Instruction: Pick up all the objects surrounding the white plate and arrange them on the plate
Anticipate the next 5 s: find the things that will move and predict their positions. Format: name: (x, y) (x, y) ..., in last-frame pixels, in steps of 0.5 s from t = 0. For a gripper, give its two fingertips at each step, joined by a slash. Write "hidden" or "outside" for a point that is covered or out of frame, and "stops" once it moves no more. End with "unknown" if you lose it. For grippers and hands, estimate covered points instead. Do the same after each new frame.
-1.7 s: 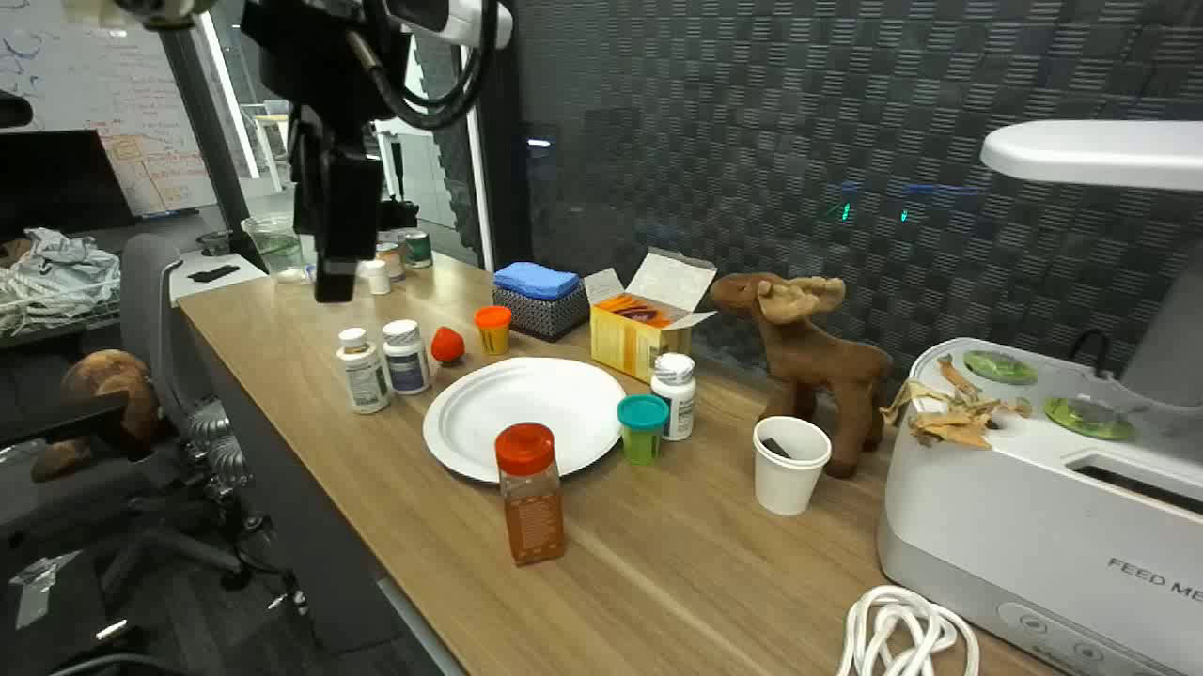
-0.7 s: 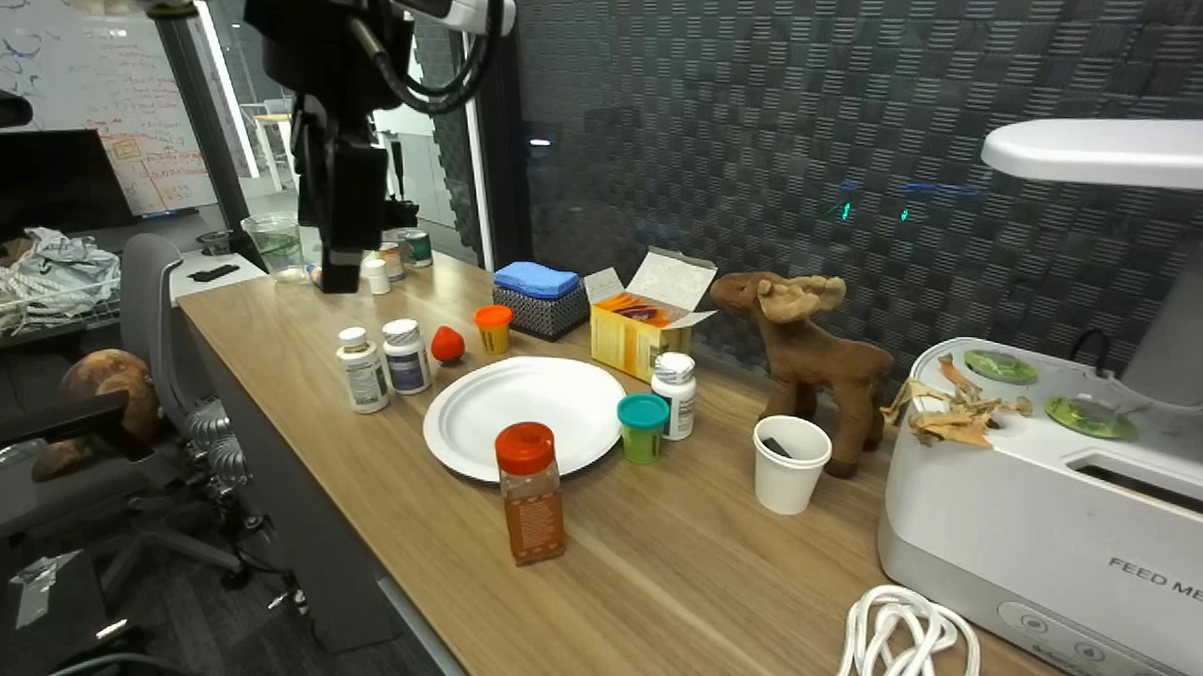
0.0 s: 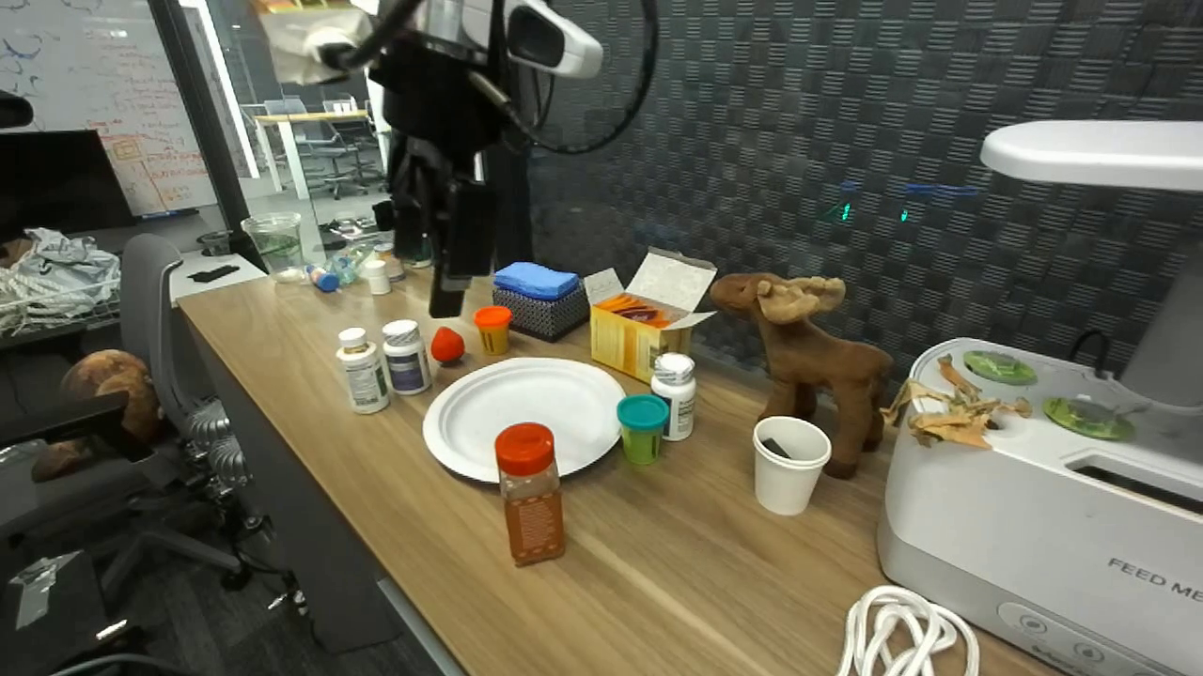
small white bottle with blue label: (673, 396) (673, 396) (673, 396) (673, 396) (674, 395) (677, 388) (640, 348) (564, 346) (527, 359) stops
gripper: (446, 316)/(410, 263) (607, 334)/(551, 298) (661, 356)/(602, 322) (677, 383)/(619, 347) (697, 388)/(642, 356) (697, 391)/(665, 372) (676, 337)/(645, 320) (568, 348)/(542, 332) (546, 350)/(521, 334) (539, 359)/(515, 343) (542, 363)/(511, 344)

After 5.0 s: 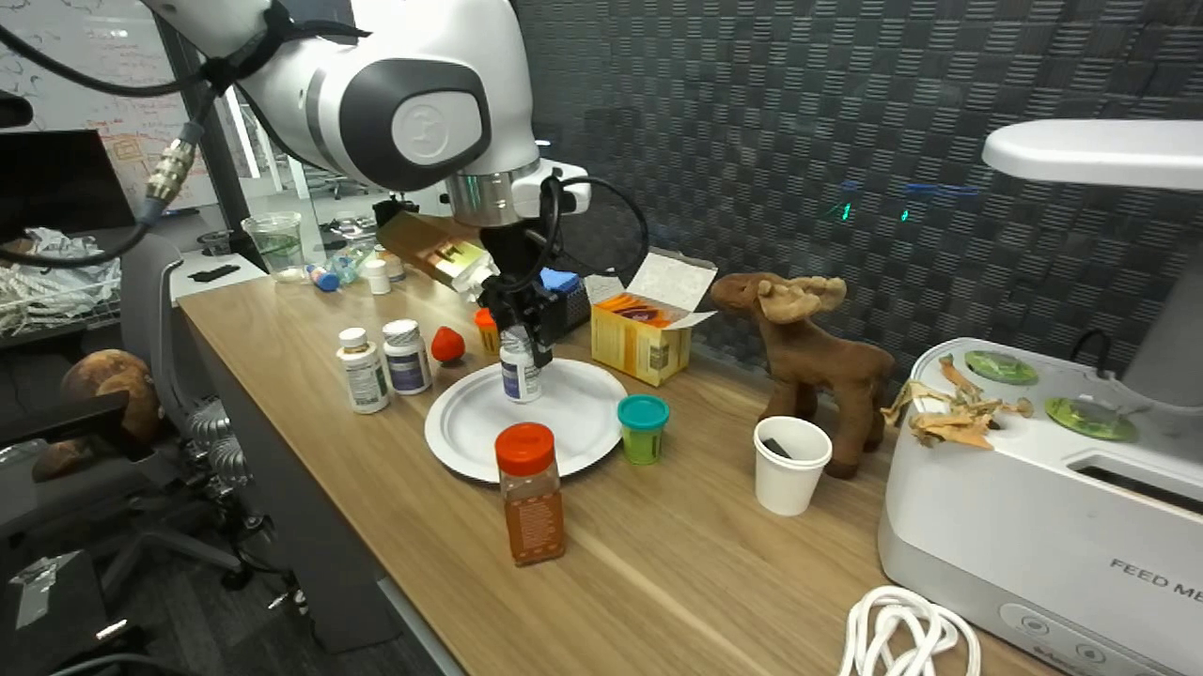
green tub with teal lid: (643, 428) (643, 428) (643, 428) (643, 428) (648, 413) (654, 397) (660, 381) (616, 377) (572, 372) (561, 374) (577, 377)
gripper: (542, 363)/(511, 344) (602, 328)/(551, 298) (670, 341)/(615, 305) (646, 415)/(596, 371) (675, 436)/(624, 392) (659, 455)/(625, 421) (676, 400)/(647, 380) (611, 356)/(585, 340) (567, 377)/(544, 359) (566, 392)/(548, 370) (588, 392)/(573, 370)

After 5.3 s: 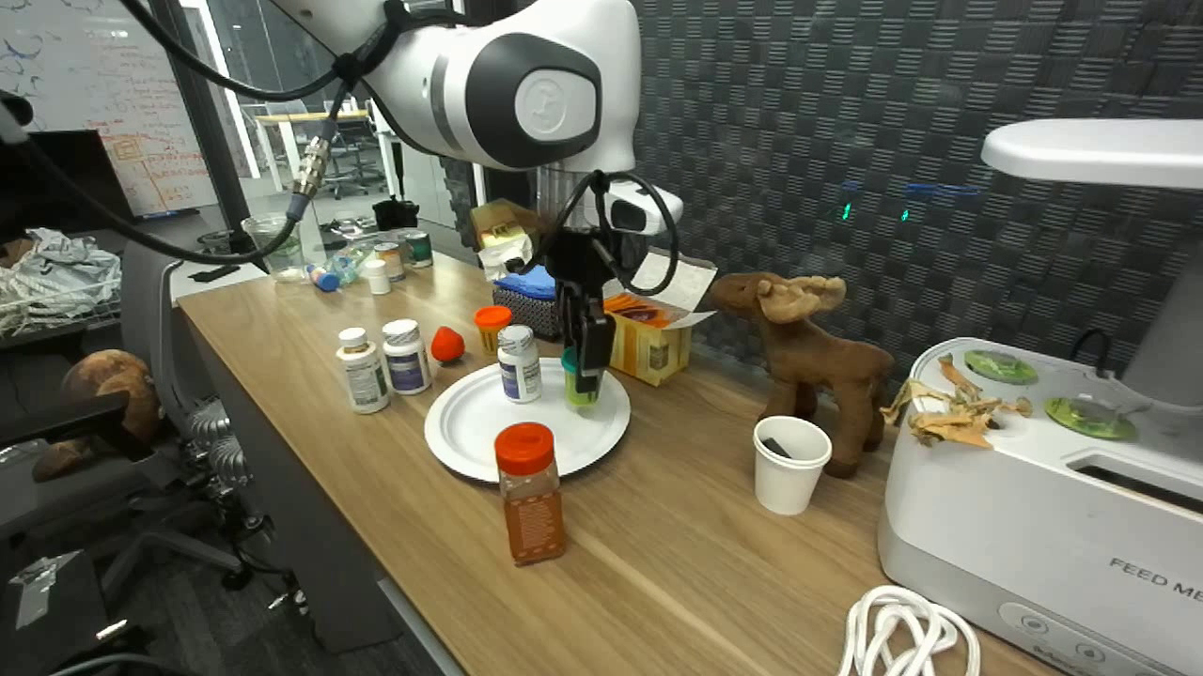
spice jar with red lid: (530, 494) (530, 494) (530, 494) (530, 494) (530, 494) (530, 494) (530, 494) (530, 494) (530, 494) (535, 483) (546, 458)
gripper: (586, 393)/(574, 370) (575, 396)/(567, 375) (574, 395)/(565, 372) (590, 363)/(574, 327) (621, 277)/(601, 242) (547, 297)/(522, 252) (521, 400)/(486, 339) (507, 470)/(473, 398) (539, 483)/(497, 414) (550, 494)/(520, 448) (550, 479)/(532, 442)

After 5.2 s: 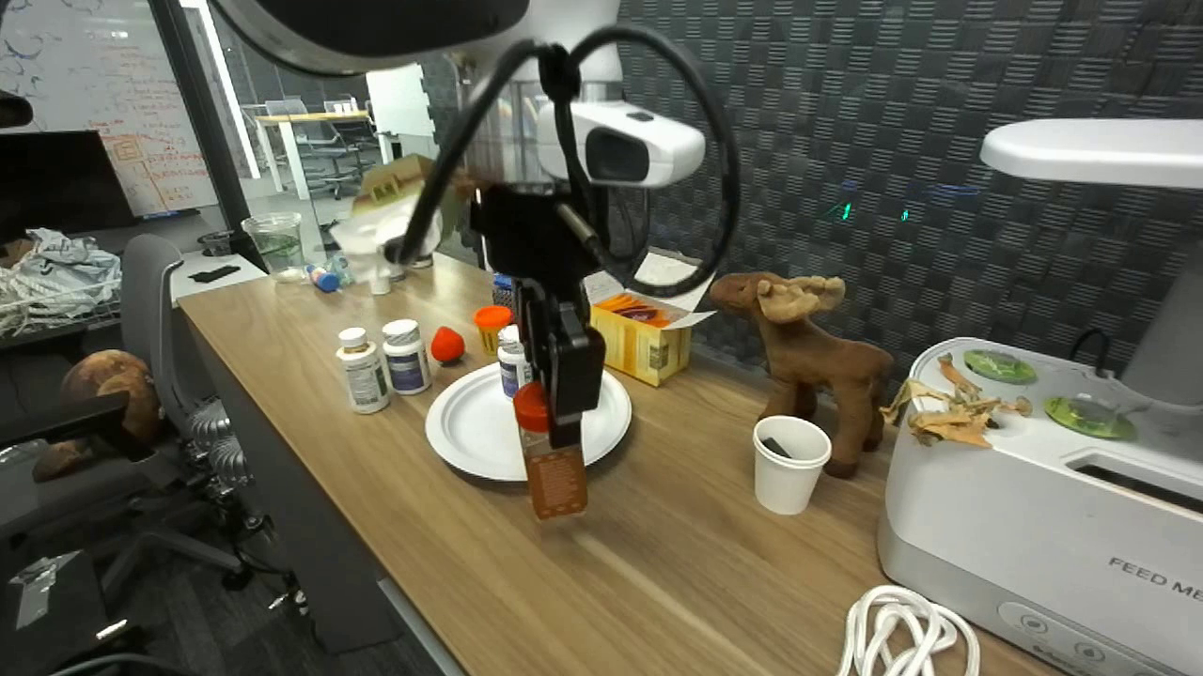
spice jar with red lid: (551, 449) (549, 387) (558, 389) (566, 391) stops
gripper: (565, 445)/(548, 410) (566, 372)/(548, 348) (563, 391)/(545, 369) (581, 377)/(564, 356) (584, 382)/(567, 360) (591, 365)/(559, 328) (523, 282)/(491, 254) (407, 272)/(372, 248) (373, 301)/(323, 278) (389, 315)/(331, 292) (377, 340)/(316, 316)

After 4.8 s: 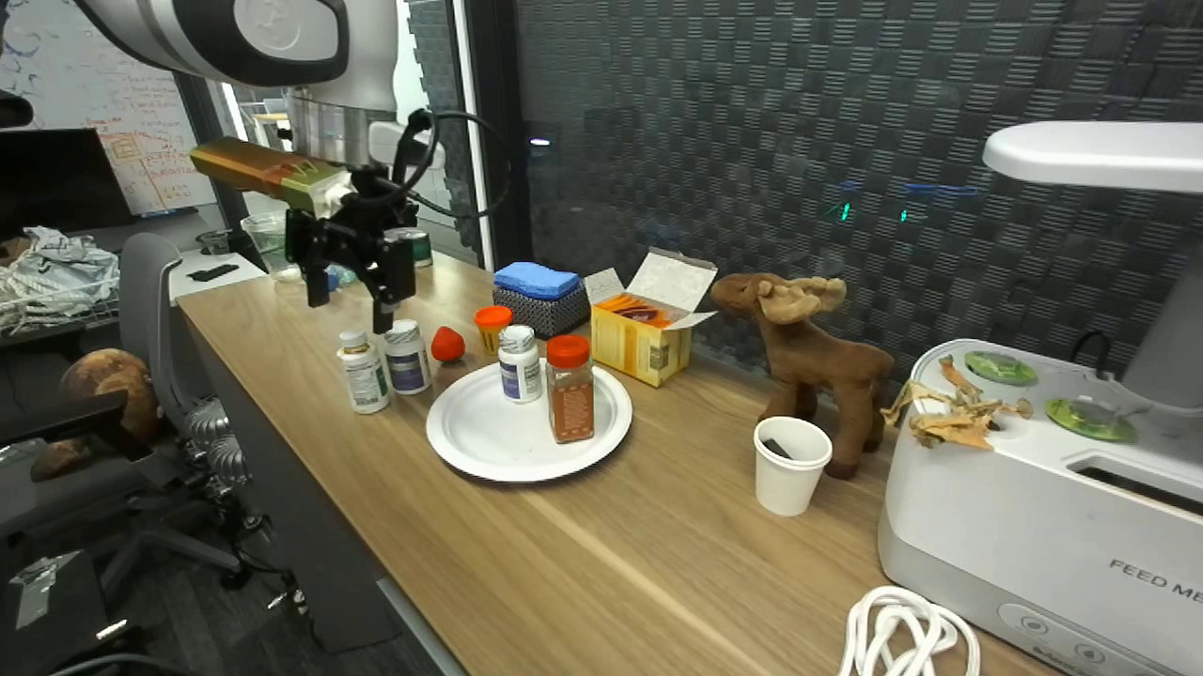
white bottle with green label: (363, 370) (363, 370) (363, 370) (370, 353) (377, 336) (417, 349) (457, 382) (490, 388) (516, 382) (530, 382) (532, 385)
gripper: (383, 329)/(323, 306) (380, 344)/(318, 320) (372, 353)/(327, 336) (367, 345)/(347, 338) (375, 320)/(355, 312) (424, 317)/(405, 309) (454, 367)/(438, 357) (493, 367)/(478, 356) (523, 361)/(507, 350) (527, 360)/(510, 348) (543, 343)/(502, 313)

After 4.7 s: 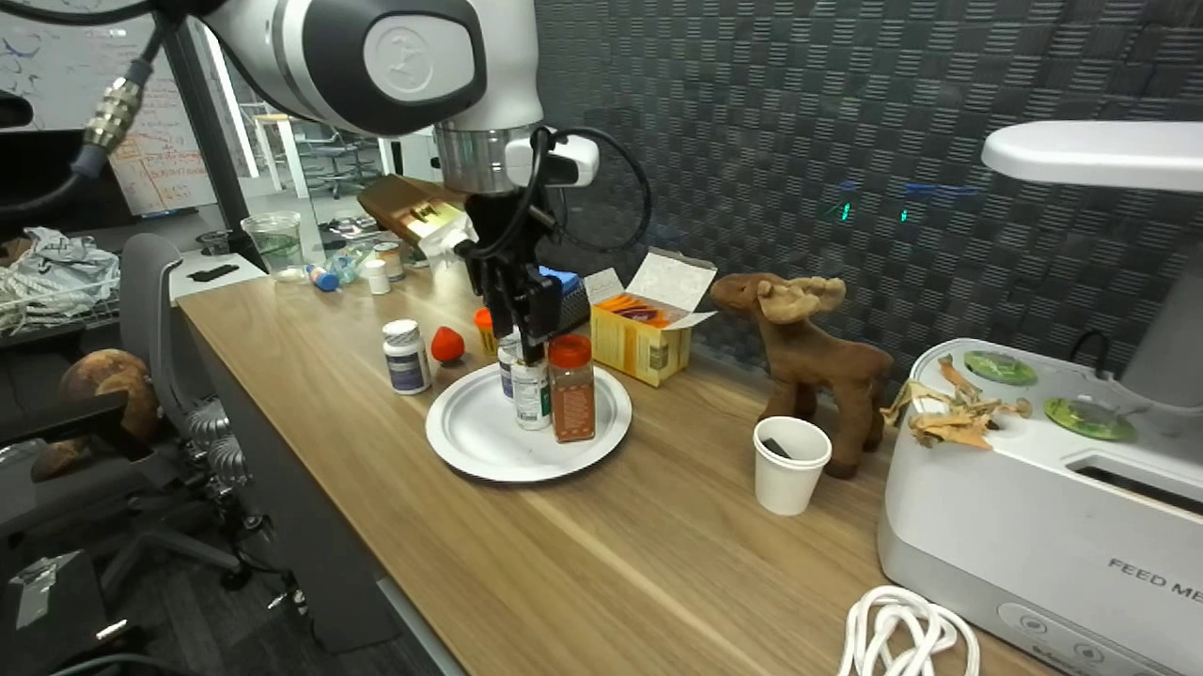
wide white bottle with purple label: (406, 357) (406, 357) (406, 357) (406, 357) (406, 357) (406, 357) (410, 355) (427, 336) (444, 335) (468, 363) (495, 393)
gripper: (534, 360)/(505, 338) (535, 316)/(489, 287) (449, 286)/(406, 258) (385, 326)/(344, 296) (403, 355)/(357, 331) (424, 347)/(379, 329) (417, 344)/(394, 335) (432, 328)/(408, 318) (453, 309)/(429, 297) (461, 360)/(438, 345) (513, 381)/(490, 363)

